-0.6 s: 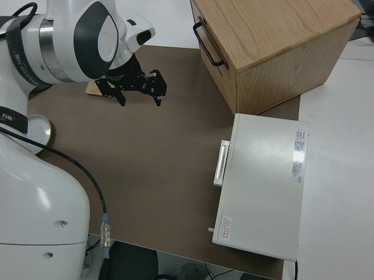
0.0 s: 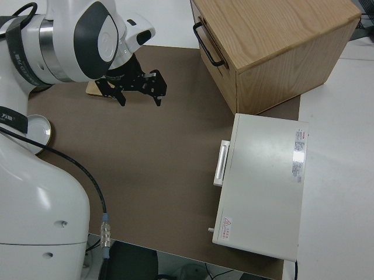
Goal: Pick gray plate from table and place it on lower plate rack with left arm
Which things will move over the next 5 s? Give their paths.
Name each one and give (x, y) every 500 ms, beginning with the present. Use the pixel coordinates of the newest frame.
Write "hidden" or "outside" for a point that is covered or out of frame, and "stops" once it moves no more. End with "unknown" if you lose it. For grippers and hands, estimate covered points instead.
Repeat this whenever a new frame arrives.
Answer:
gray plate: (32, 135) (32, 135) (32, 135) (32, 135) (32, 135) (32, 135) (32, 135) (33, 135) (32, 132) (28, 125) hidden

